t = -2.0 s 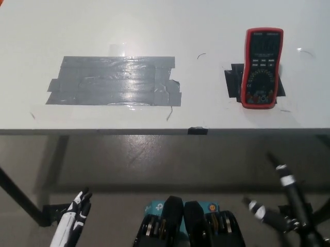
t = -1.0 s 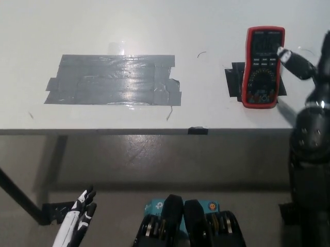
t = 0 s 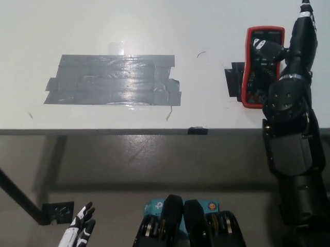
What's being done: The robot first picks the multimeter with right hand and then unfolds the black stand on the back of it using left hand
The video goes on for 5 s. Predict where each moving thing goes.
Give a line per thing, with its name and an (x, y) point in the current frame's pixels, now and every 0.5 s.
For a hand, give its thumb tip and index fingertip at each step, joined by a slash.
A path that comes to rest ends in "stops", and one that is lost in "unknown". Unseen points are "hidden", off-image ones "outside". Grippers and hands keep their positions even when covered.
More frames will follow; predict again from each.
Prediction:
left hand: (93, 220)/(91, 203) (93, 217)/(91, 199) (93, 216)/(91, 197) (93, 214)/(92, 195) (94, 211)/(92, 192) (94, 209)/(92, 190) (94, 208)/(92, 189) (94, 206)/(92, 188) (94, 203)/(92, 184) (95, 200)/(93, 180) (94, 201)/(93, 181)
right hand: (253, 41)/(305, 0) (241, 35)/(291, 0) (239, 33)/(288, 0) (241, 36)/(289, 1) (238, 41)/(284, 6) (240, 44)/(285, 12) (243, 42)/(288, 13) (244, 42)/(289, 16) (247, 42)/(291, 20) (248, 40)/(292, 19) (250, 39)/(294, 24)

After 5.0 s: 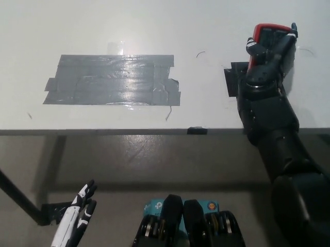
red multimeter with black stand: (267, 65) (263, 64) (259, 57) (267, 44) (276, 71) (260, 86) (242, 89) (252, 115) (257, 121) (260, 120) (262, 121)
left hand: (94, 201)/(93, 181) (94, 199)/(93, 178) (95, 195)/(93, 173) (95, 196)/(94, 175) (98, 189)/(98, 159) (118, 157)/(124, 101) (110, 171)/(129, 64) (79, 193)/(87, 33) (72, 225)/(91, 59) (91, 221)/(139, 70) (100, 217)/(147, 65)
right hand: (250, 39)/(294, 24) (255, 35)/(294, 35) (257, 27)/(293, 30) (280, 11)/(310, 23) (301, 43)/(314, 57) (289, 59)/(295, 69) (283, 51)/(260, 39) (314, 72)/(253, 15) (326, 78)/(255, 7) (329, 79)/(257, 2) (329, 81)/(257, 1)

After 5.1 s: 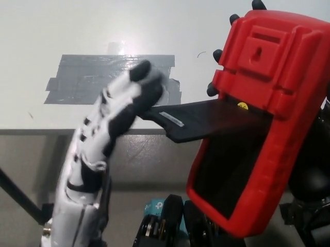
red multimeter with black stand: (263, 121) (273, 111) (285, 101) (289, 93) (294, 85) (295, 81) (296, 73) (300, 51) (294, 39) (278, 63) (259, 89)
left hand: (101, 216)/(146, 64) (131, 234)/(206, 168) (150, 226)/(241, 172) (120, 234)/(179, 93) (119, 239)/(163, 108) (175, 233)/(232, 119) (176, 230)/(231, 136) (157, 235)/(193, 115) (145, 246)/(155, 116) (172, 243)/(157, 122) (174, 241)/(157, 129)
right hand: (329, 81)/(257, 1) (329, 77)/(266, 0) (329, 62)/(284, 0) (329, 51)/(294, 0) (329, 47)/(301, 0) (329, 40)/(303, 0) (329, 27)/(306, 0) (329, 11)/(310, 0) (318, 6)/(305, 8) (286, 28)/(298, 32) (248, 63)/(276, 58)

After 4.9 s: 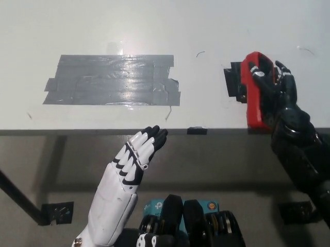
red multimeter with black stand: (259, 91) (260, 81) (250, 74) stops
left hand: (174, 240)/(157, 127) (174, 242)/(156, 135) (167, 239)/(144, 132) (154, 227)/(129, 119) (151, 185)/(127, 107) (133, 162)/(119, 108) (107, 163)/(99, 126) (104, 178)/(98, 146) (102, 178)/(97, 146) (105, 177)/(96, 147) (115, 188)/(103, 160)
right hand: (251, 64)/(277, 62) (239, 60)/(270, 43) (242, 65)/(262, 36) (249, 46)/(270, 6) (233, 38)/(266, 0) (227, 120)/(252, 63) (233, 166)/(256, 119) (241, 174)/(262, 131) (239, 175)/(258, 132) (237, 176)/(255, 135) (237, 178)/(248, 142)

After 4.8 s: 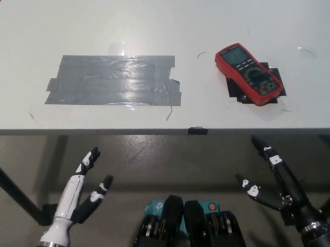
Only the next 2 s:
left hand: (111, 177)/(96, 148) (120, 204)/(114, 177) (129, 223)/(124, 197) (111, 177)/(110, 161) (103, 174)/(103, 153)
right hand: (237, 175)/(253, 137) (236, 181)/(241, 149) (234, 191)/(233, 158) (228, 201)/(240, 150) (227, 195)/(241, 143)

